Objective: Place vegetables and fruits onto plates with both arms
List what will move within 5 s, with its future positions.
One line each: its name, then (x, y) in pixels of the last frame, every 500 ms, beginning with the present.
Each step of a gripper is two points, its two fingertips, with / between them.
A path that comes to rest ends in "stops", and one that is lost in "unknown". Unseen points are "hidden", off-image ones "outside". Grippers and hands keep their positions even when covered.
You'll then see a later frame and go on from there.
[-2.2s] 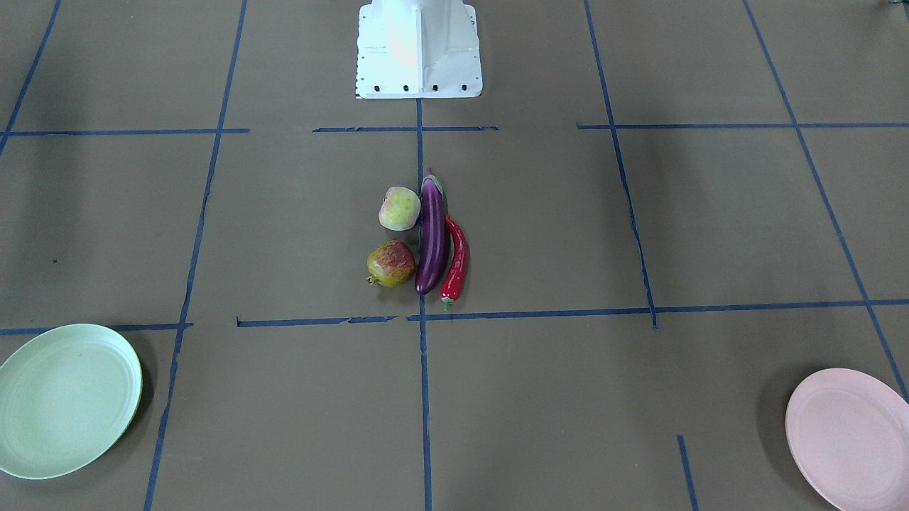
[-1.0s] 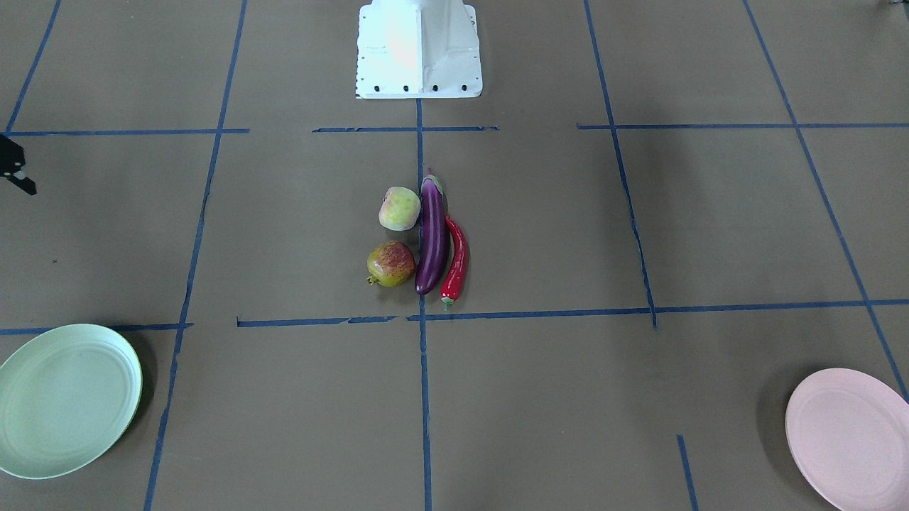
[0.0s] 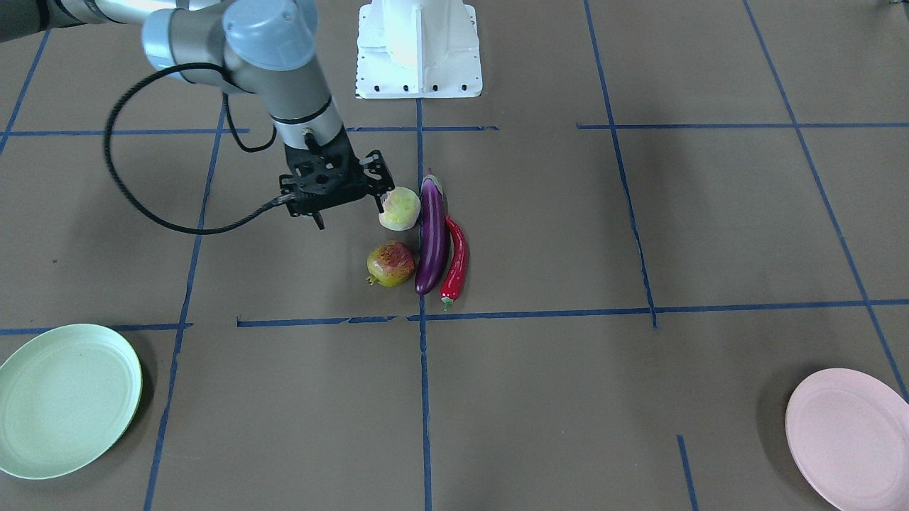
pale green fruit: (399, 209) (399, 209) (399, 209) (399, 211) (385, 217) (275, 257) (175, 296) (116, 327) (56, 359) (43, 364) (51, 361)
robot's right gripper: (375, 211)/(320, 226) (428, 217)/(378, 228) (422, 209)/(375, 218) (423, 205)/(376, 214) (416, 207)/(380, 214) (357, 221)/(313, 231) (176, 289)/(122, 310) (62, 352)/(11, 372) (55, 362)/(6, 376) (51, 358)/outside outside

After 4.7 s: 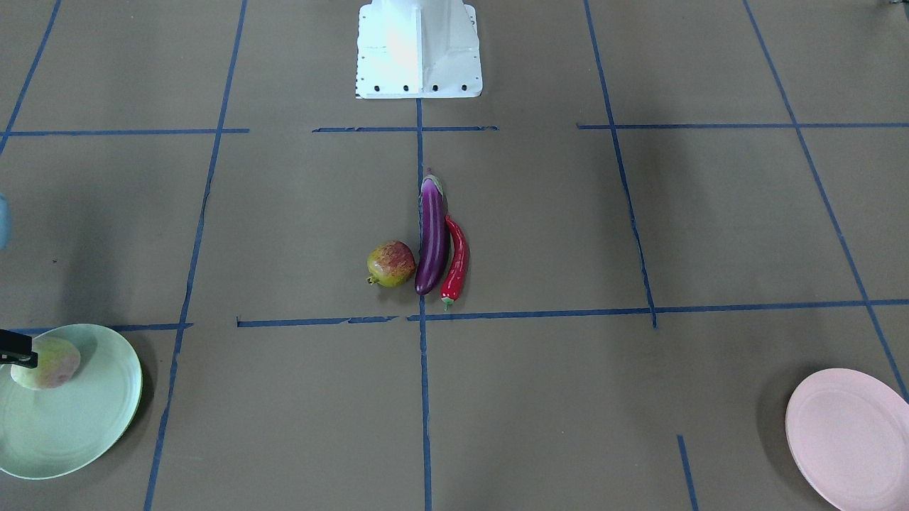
purple eggplant: (432, 234) (432, 234) (432, 234) (432, 234) (432, 234) (432, 234) (432, 234) (433, 235) (458, 252) (545, 314) (685, 376)
robot's left gripper: outside/(899, 163) outside/(898, 164) outside/(900, 168) outside/(893, 191) (750, 212)/(696, 198) (565, 182)/(516, 173) (469, 197)/(422, 199) (451, 209)/(413, 211) (441, 214)/(425, 215) (505, 251)/(490, 253) (702, 353)/(685, 357)
robot's right gripper: (31, 362)/outside outside outside outside stops

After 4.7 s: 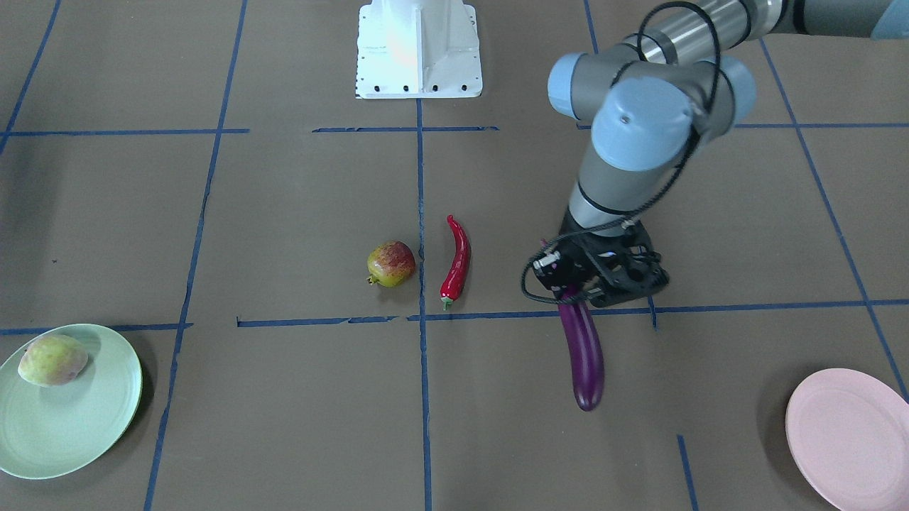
purple eggplant: (579, 338) (753, 401) (871, 443) (880, 442) stops
red-green pomegranate: (391, 263) (391, 263) (391, 263) (391, 263) (391, 263) (391, 263) (391, 263) (385, 264) (379, 267) (371, 275) (354, 286)
robot's left gripper: (565, 286)/(550, 289) (783, 388)/(766, 391) (877, 406)/(854, 407) outside/(877, 392) outside/(873, 389) (901, 391)/(844, 385) (849, 370)/(799, 368) (839, 365)/(789, 362) (839, 363)/(789, 360) (836, 361)/(787, 359) (830, 360)/(781, 357)
robot's right gripper: outside outside outside outside (84, 271)/(23, 285) (263, 277)/(206, 285) (365, 279)/(310, 282) (405, 264)/(352, 262) (411, 264)/(360, 262) (412, 265)/(366, 263) (378, 290)/(326, 287)

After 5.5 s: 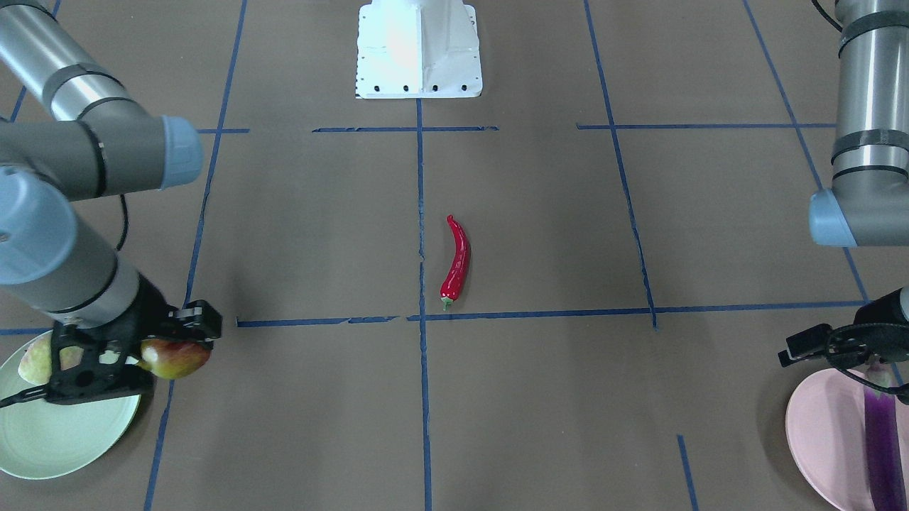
red-green pomegranate: (175, 352) (117, 373) (83, 386) (91, 384) (100, 380) (108, 376) stops
red chili pepper: (457, 263) (457, 263) (457, 263) (457, 263) (457, 263) (457, 263) (455, 263) (458, 266) (506, 303) (686, 356) (858, 406)
robot's left gripper: (825, 359)/(776, 356) (824, 359)/(774, 356) (819, 356)/(770, 353) (742, 341)/(696, 342) (610, 305)/(563, 302) (507, 269)/(461, 266) (473, 250)/(433, 247) (464, 251)/(445, 250) (508, 285)/(496, 287) (686, 346)/(675, 350) (844, 376)/(831, 378)
robot's right gripper: (207, 344)/(145, 353) (113, 371)/(56, 389) (83, 380)/(16, 399) outside outside outside outside stops

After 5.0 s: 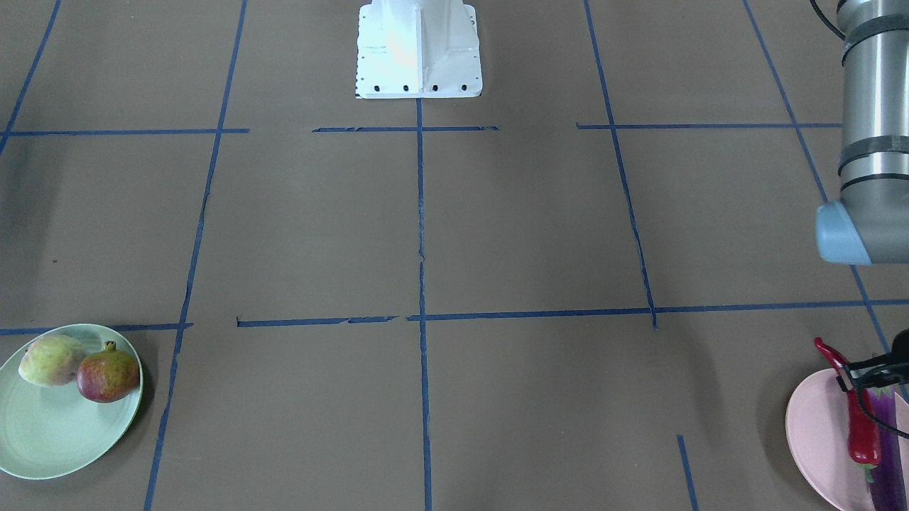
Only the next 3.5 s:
red chili pepper: (856, 406) (877, 412) (865, 416) (849, 420) stops
robot's left gripper: (837, 375)/(824, 378) (898, 378)/(882, 380) outside/(868, 380) outside outside outside outside/(908, 134) outside

